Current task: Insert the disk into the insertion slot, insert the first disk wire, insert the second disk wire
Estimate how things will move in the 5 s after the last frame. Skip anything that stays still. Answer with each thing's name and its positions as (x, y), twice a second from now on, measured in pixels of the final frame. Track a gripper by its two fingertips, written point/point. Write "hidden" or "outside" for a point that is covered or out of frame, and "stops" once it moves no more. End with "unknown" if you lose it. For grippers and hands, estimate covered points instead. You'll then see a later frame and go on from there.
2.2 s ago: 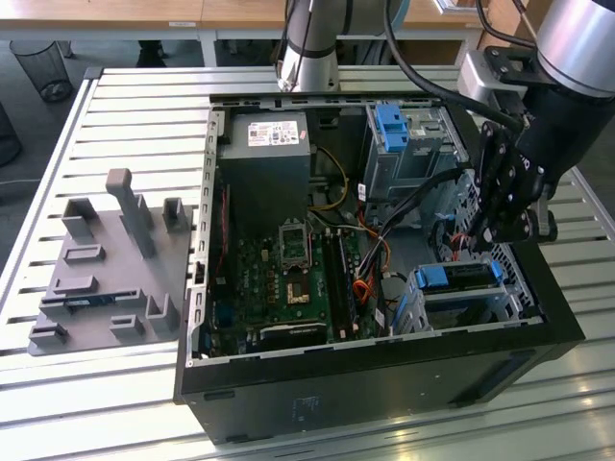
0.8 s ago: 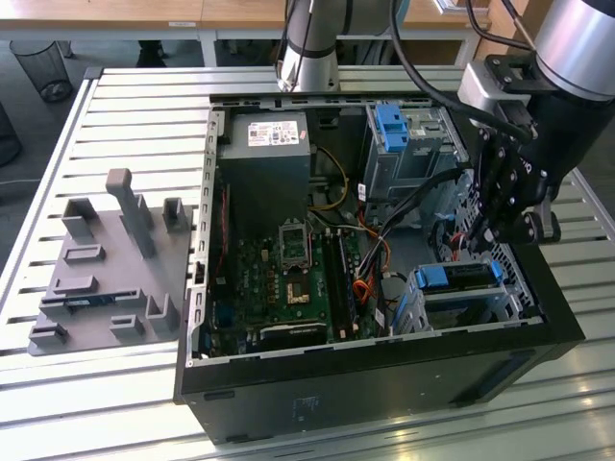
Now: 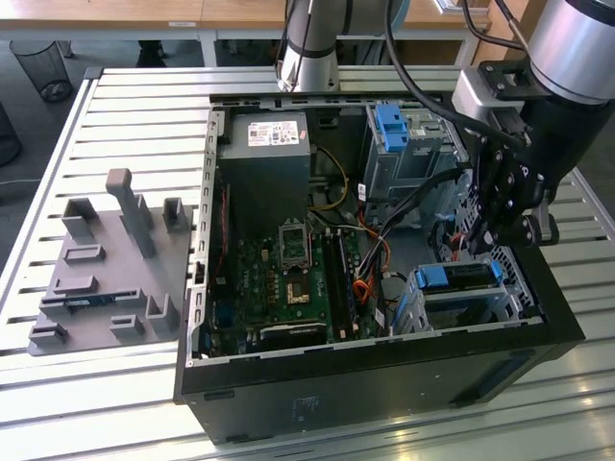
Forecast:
gripper: (486, 233)/(489, 237) (485, 237)/(488, 241) (484, 239)/(487, 244) (485, 241)/(488, 245) (485, 241)/(488, 246) (485, 243)/(488, 247) stops

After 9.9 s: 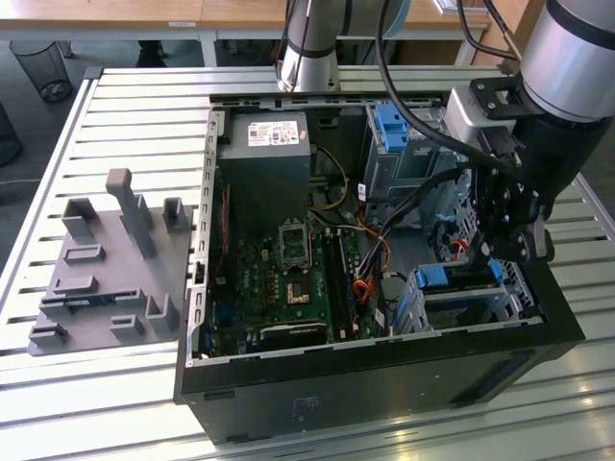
gripper: (488, 246)/(488, 246) (488, 245)/(488, 245) (488, 244)/(488, 245) (488, 244)/(488, 244) (489, 243)/(489, 243) (490, 241)/(490, 241) (484, 241)/(484, 241) (475, 234)/(475, 235) (468, 232)/(468, 233) (463, 231)/(463, 231) (459, 226)/(459, 227)

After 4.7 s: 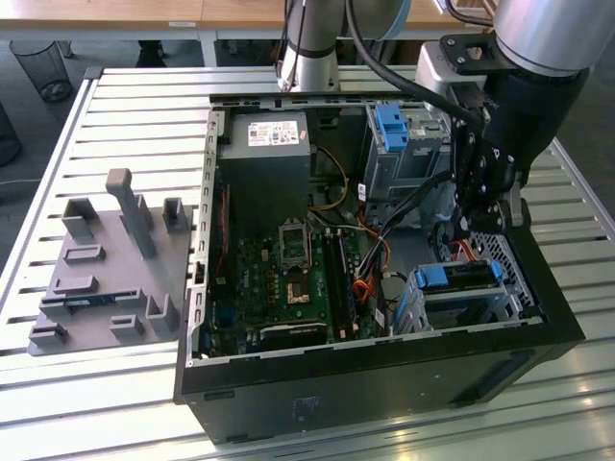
gripper: (461, 229)/(462, 229) (457, 224)/(457, 224) (453, 222)/(454, 222) (453, 221)/(453, 221) (450, 217)/(452, 220) (446, 212)/(452, 223) (443, 210)/(452, 225) (442, 211)/(450, 227) (441, 214)/(450, 229) (443, 220)/(447, 227) (443, 222)/(446, 227)

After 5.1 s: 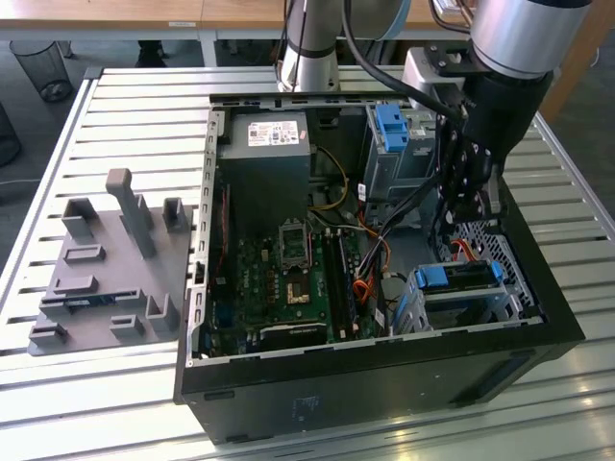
gripper: (443, 222)/(446, 227) (443, 222)/(446, 228) (444, 224)/(449, 232) (445, 227)/(452, 237) (446, 231)/(452, 241) (448, 233)/(452, 239) (448, 233)/(452, 239) (447, 232)/(451, 238) (446, 231)/(450, 237) (448, 234)/(452, 241) (450, 238)/(454, 244)

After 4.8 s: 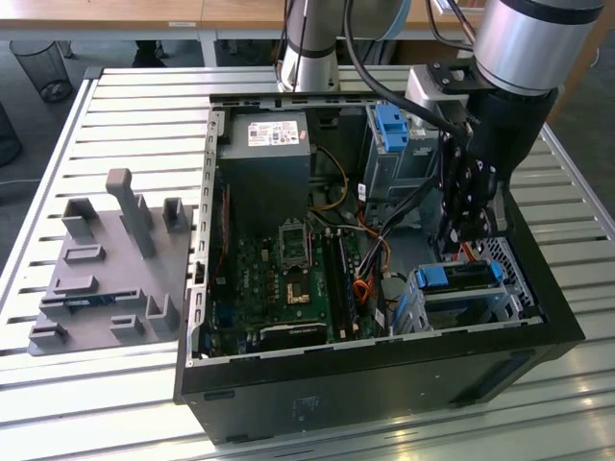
gripper: (450, 236)/(454, 243) (451, 238)/(455, 245) (448, 235)/(452, 241) (447, 232)/(451, 239) (449, 235)/(453, 242) (449, 236)/(453, 243) (450, 238)/(455, 245) (453, 243)/(458, 250) stops

